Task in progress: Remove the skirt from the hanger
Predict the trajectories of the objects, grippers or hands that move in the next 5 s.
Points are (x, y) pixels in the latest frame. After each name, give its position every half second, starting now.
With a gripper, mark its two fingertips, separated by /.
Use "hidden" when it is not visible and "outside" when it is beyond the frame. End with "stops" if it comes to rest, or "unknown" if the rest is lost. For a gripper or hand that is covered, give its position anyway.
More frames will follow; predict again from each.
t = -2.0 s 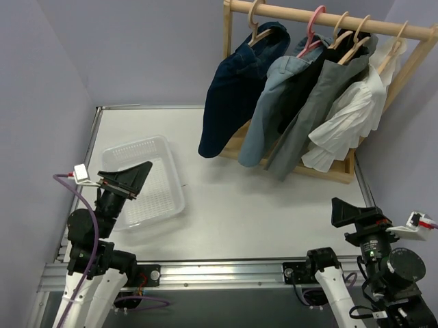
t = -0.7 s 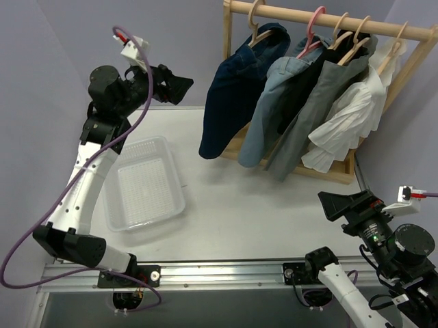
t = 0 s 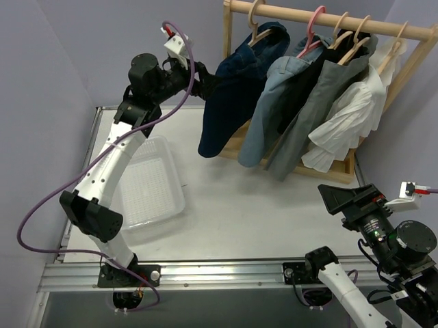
dark blue denim skirt: (239, 87) (244, 85) (248, 85) (246, 85) (243, 84) (230, 98) (213, 149) (213, 177) (213, 206) (213, 229) (213, 230)
beige hanger: (253, 49) (255, 47) (255, 46) (253, 46) (249, 45) (237, 56) (220, 105) (225, 137) (230, 169) (234, 194) (234, 193)
light blue denim skirt: (280, 100) (280, 100) (280, 100) (280, 100) (280, 100) (281, 101) (284, 103) (287, 102) (291, 101) stops
robot's left gripper: (203, 65)/(223, 78) (230, 62)/(243, 70) (231, 60)/(252, 73) (238, 67)/(240, 68) (233, 63)/(235, 63) (222, 79)/(224, 80) (191, 143)/(193, 144) (196, 191)/(197, 191) (201, 199)/(202, 200) stops
robot's right gripper: (318, 181)/(334, 192) (324, 180)/(338, 190) (324, 178)/(339, 189) (324, 177)/(340, 188) (321, 173)/(337, 184) (314, 171)/(335, 182) (291, 171)/(314, 179) (258, 162)/(278, 167) (224, 162)/(245, 163) (219, 169)/(233, 169) (225, 170)/(239, 170)

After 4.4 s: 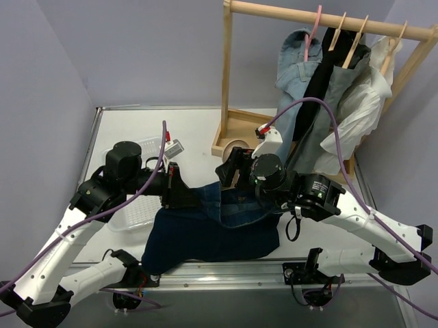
dark blue denim skirt: (214, 229) (213, 230) (212, 231) (212, 228) (215, 226) (215, 220) (223, 221) (232, 223) (245, 221) (237, 225) (202, 210)
beige hanger: (234, 194) (234, 194) (234, 193) (234, 192) (235, 192) (245, 197) (253, 203) (258, 200) (264, 196) (247, 184) (217, 172)
robot's left gripper: (201, 201)/(201, 202) (202, 200)/(203, 201) (204, 200)/(204, 200) (207, 186)/(209, 196) (214, 183)/(215, 185) (202, 175)/(202, 176) (197, 178)/(197, 178) (188, 183)/(188, 183) (198, 186)/(198, 186) (210, 192)/(211, 192) (191, 147)/(192, 147)
robot's right gripper: (217, 168)/(235, 168) (223, 170)/(238, 171) (232, 172)/(233, 172) (233, 173)/(235, 173) (231, 174)/(233, 174) (244, 179)/(246, 179) (257, 186)/(259, 187) (275, 186)/(277, 187) (284, 183)/(285, 184) (275, 162)/(276, 163) (235, 143)/(236, 144)

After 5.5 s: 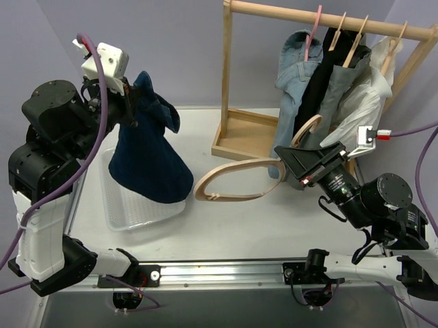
dark blue denim skirt: (149, 148) (122, 146) (106, 149) (132, 167) (140, 171) (138, 179) (138, 188) stops
beige hanger: (248, 174) (245, 182) (244, 189) (247, 191) (248, 193) (246, 198) (243, 201) (236, 204) (236, 210) (248, 212) (252, 211)
robot's left gripper: (140, 88)/(141, 89) (86, 61)/(87, 61) (95, 77)/(96, 77) (130, 103)/(130, 103) (133, 113)/(133, 113) (104, 132)/(104, 132) (139, 158)/(139, 158) (150, 172)/(167, 164) (144, 117)/(163, 128) (204, 180)/(203, 197) (199, 191)/(198, 210)
robot's right gripper: (271, 146)/(272, 146) (262, 162)/(263, 163) (262, 164)/(263, 165) (271, 165)/(272, 166) (268, 167)/(269, 168) (263, 173)/(264, 173) (261, 175)/(262, 175) (250, 179)/(251, 179) (247, 187)/(249, 187) (275, 188)/(277, 189) (273, 190)/(275, 191)

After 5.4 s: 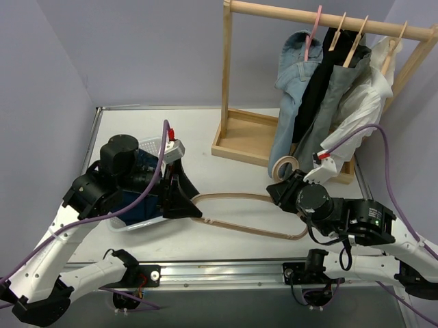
beige hanger: (255, 210) (228, 184) (216, 105) (219, 52) (230, 58) (230, 54) (228, 53) (228, 55) (231, 56) stops
robot's left gripper: (202, 197)/(202, 214) (195, 188)/(195, 188) (192, 142)/(193, 143) (177, 59)/(177, 60) (200, 72)/(200, 72) (190, 81)/(199, 83) (202, 96)/(221, 106) (267, 109)/(285, 122) (287, 111)/(307, 125) (282, 100)/(303, 112) (282, 96)/(295, 103)
robot's right gripper: (267, 186)/(269, 187) (265, 180)/(284, 187) (287, 181)/(299, 189) (278, 185)/(292, 192) (277, 184)/(291, 191) (261, 171)/(278, 178) (281, 173)/(295, 181) (294, 182)/(306, 191) (307, 182)/(317, 192) (312, 183)/(323, 194) (306, 179)/(319, 190)

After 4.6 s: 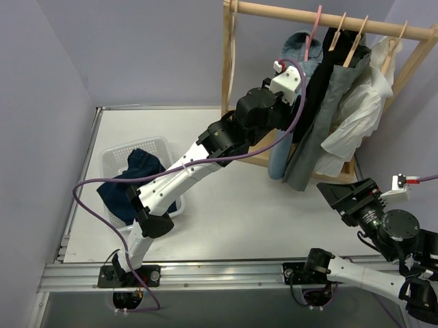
light blue denim skirt: (294, 100) (290, 96) (286, 95) (267, 94) (269, 101) (268, 100) (265, 106) (244, 144) (229, 184) (226, 196) (224, 208)
pink hanger: (307, 57) (304, 55) (302, 53) (283, 49) (287, 53) (287, 53) (284, 59) (270, 102) (256, 145) (254, 160) (253, 175)
robot's left gripper: (283, 98)/(302, 109) (279, 94)/(290, 100) (278, 92)/(280, 93) (260, 78)/(262, 79) (260, 76)/(262, 77) (259, 78)/(261, 79) (256, 80)/(258, 80) (232, 121)/(233, 122) (211, 162)/(212, 163) (212, 177)/(213, 178) (207, 183)/(208, 185)
robot's right gripper: (314, 182)/(324, 193) (304, 179)/(317, 189) (297, 174)/(311, 184) (297, 173)/(311, 183) (308, 175)/(321, 185) (310, 176)/(323, 186) (310, 176)/(323, 186) (298, 172)/(314, 181) (272, 168)/(288, 175) (253, 143)/(271, 148) (250, 145)/(267, 150)

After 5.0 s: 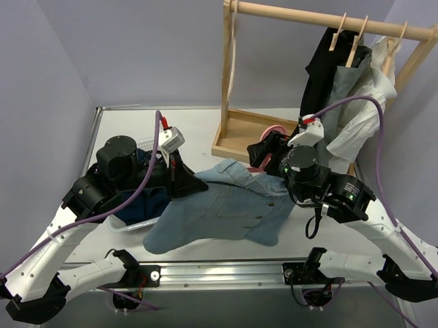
light blue denim skirt: (224, 208) (226, 199) (235, 193) (246, 198) (255, 201) (248, 204) (241, 208) (239, 213) (239, 221) stops
pink hanger: (253, 175) (257, 175) (266, 175) (268, 176) (269, 177) (257, 180) (245, 184) (243, 185) (242, 190) (242, 192) (242, 196)
robot's left gripper: (207, 183)/(208, 185) (208, 176)/(212, 186) (194, 175)/(202, 192) (201, 187)/(202, 187) (191, 150)/(205, 174) (234, 136)/(243, 157) (254, 138)/(258, 160) (258, 140)/(262, 158) (248, 132)/(256, 154) (256, 143)/(260, 158) (260, 156)/(260, 159)
robot's right gripper: (250, 146)/(267, 150) (252, 151)/(260, 153) (274, 156)/(280, 158) (284, 159)/(287, 161) (277, 162)/(280, 163) (261, 164)/(263, 164) (245, 170)/(247, 170) (242, 172)/(243, 172) (240, 176)/(240, 175) (240, 178)/(240, 178) (241, 182)/(241, 182)

